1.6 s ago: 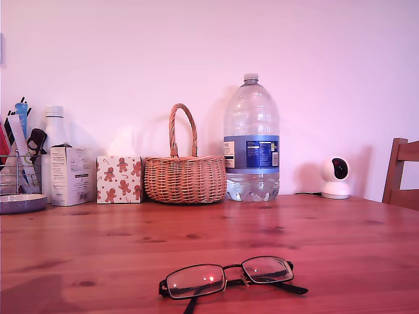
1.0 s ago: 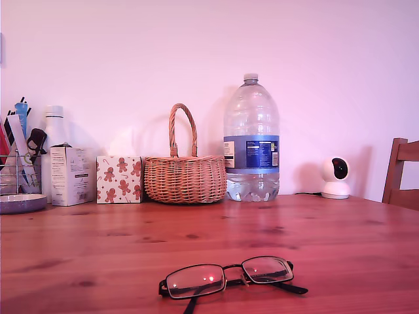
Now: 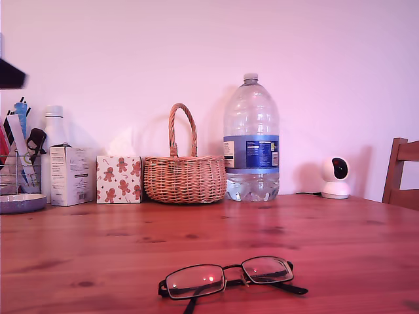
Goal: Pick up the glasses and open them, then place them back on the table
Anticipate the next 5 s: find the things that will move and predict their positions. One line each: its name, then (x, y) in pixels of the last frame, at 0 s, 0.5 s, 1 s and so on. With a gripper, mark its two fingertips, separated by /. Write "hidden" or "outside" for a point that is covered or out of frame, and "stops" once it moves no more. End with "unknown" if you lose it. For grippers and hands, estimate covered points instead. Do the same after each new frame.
black-framed eyeglasses: (229, 281) (229, 281) (229, 281) (229, 281) (229, 281) (229, 281) (229, 281) (229, 281) (229, 281) (228, 268) (224, 228)
robot's left gripper: (26, 84)/(26, 84) (131, 37)/(131, 36) (181, 118)/(181, 118) (215, 169)/(217, 169) (220, 235)/(226, 242) (233, 243)/(241, 251) (239, 245)/(247, 253) (237, 269)/(244, 279) (237, 274)/(240, 279) (237, 276)/(237, 276) (232, 220)/(232, 221)
robot's right gripper: outside outside outside outside outside outside outside outside outside outside (417, 142)/(418, 142)

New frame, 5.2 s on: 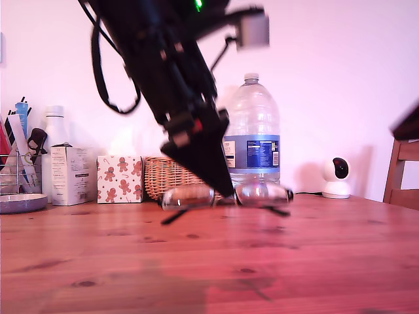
black-framed eyeglasses: (226, 199) (215, 191) (207, 180) (197, 187) (185, 207) (184, 201) (182, 197) (182, 197) (181, 196) (184, 181) (189, 150)
robot's left gripper: (232, 196)/(232, 196) (212, 185)/(213, 185) (216, 175)/(216, 175) (196, 173)/(196, 172) (190, 200)/(190, 200) (192, 188)/(192, 187) (191, 193)/(191, 193) (191, 194)/(191, 193) (189, 193)/(189, 192) (196, 168)/(196, 168) (203, 136)/(203, 136)
robot's right gripper: (395, 138)/(396, 139) (345, 156)/(346, 159) (289, 121)/(295, 141) (270, 132)/(276, 155) (234, 140)/(241, 161) (234, 163)/(242, 182) (228, 146)/(235, 165) (222, 152)/(228, 166) (228, 167)/(229, 170) (233, 181)/(234, 183) (239, 192)/(240, 193)

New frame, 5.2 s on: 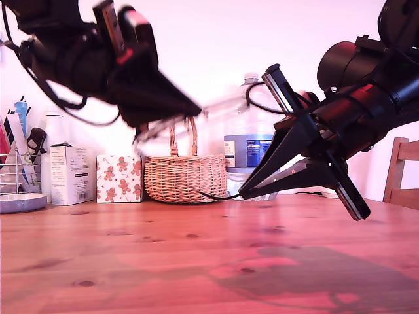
black-framed eyeglasses: (191, 135) (185, 136) (179, 137) (174, 138) (169, 134) (176, 153) (188, 156) (189, 156) (188, 158) (188, 161) (194, 166)
robot's left gripper: (202, 111)/(202, 111) (200, 99)/(200, 99) (191, 101)/(191, 100) (185, 108)/(185, 107) (167, 96)/(167, 96) (175, 128)/(175, 128) (190, 128)/(190, 128) stops
robot's right gripper: (241, 195)/(241, 196) (242, 200)/(243, 201) (237, 193)/(251, 212) (244, 177)/(258, 194) (259, 151)/(275, 162) (222, 116)/(239, 126) (177, 139)/(196, 156) (155, 121)/(171, 141) (149, 150)/(163, 166) (163, 162)/(165, 163) (189, 188)/(190, 189)

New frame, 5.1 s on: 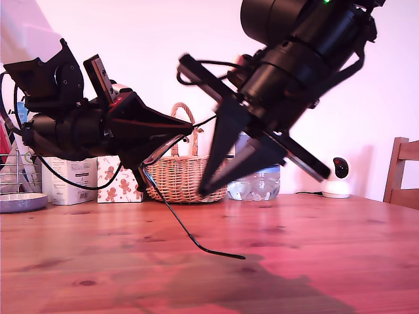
black-framed eyeglasses: (195, 167) (202, 167) (208, 167) (209, 164) (211, 162) (210, 161) (208, 162) (204, 161) (196, 153) (185, 124) (184, 133)
robot's left gripper: (191, 129)/(190, 128) (191, 129)/(191, 128) (191, 130)/(191, 129) (191, 129)/(191, 128) (191, 128)/(191, 128) (189, 129)/(188, 128) (189, 126)/(189, 125) (189, 134)/(189, 134) (188, 142)/(188, 142) (177, 81)/(177, 81) (191, 99)/(191, 99)
robot's right gripper: (196, 194)/(198, 195) (248, 214)/(249, 214) (282, 212)/(284, 213) (265, 205)/(290, 219) (297, 183)/(321, 196) (334, 177)/(344, 183) (323, 115)/(324, 115) (362, 64)/(362, 64) (403, 66)/(404, 66) (404, 62)/(405, 62) (404, 60)/(405, 60)

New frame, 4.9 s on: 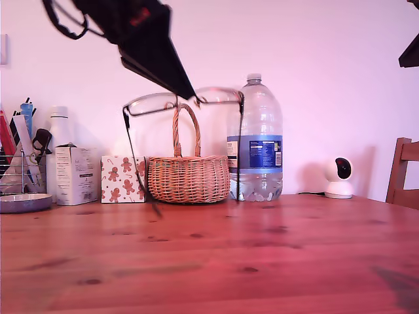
black-framed eyeglasses: (185, 129) (176, 175) (175, 193) (182, 216) (199, 246) (192, 263) (196, 268) (198, 272) stops
robot's left gripper: (190, 95)/(190, 95) (193, 141)/(193, 141) (196, 157)/(196, 157) (192, 204)/(192, 204) (210, 244)/(210, 245) (203, 267)/(203, 268) (207, 250)/(213, 265) (221, 103)/(221, 103) (190, 94)/(190, 94) (127, 107)/(128, 107) (52, 80)/(52, 80)
robot's right gripper: (404, 60)/(405, 60) (403, 57)/(404, 57) (403, 56)/(404, 56) (403, 55)/(404, 56) (403, 54)/(403, 54) (402, 52)/(403, 52) (401, 52)/(402, 52) (405, 67)/(405, 67) outside outside outside

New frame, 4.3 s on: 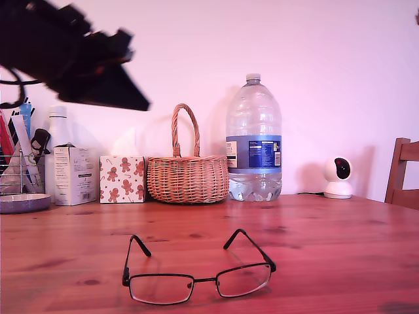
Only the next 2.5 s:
black-framed eyeglasses: (198, 272) (200, 271) (201, 271) (202, 270) (204, 268) (206, 266)
robot's left gripper: (146, 105)/(146, 105) (76, 100)/(76, 100) (18, 57)/(18, 56) outside outside outside

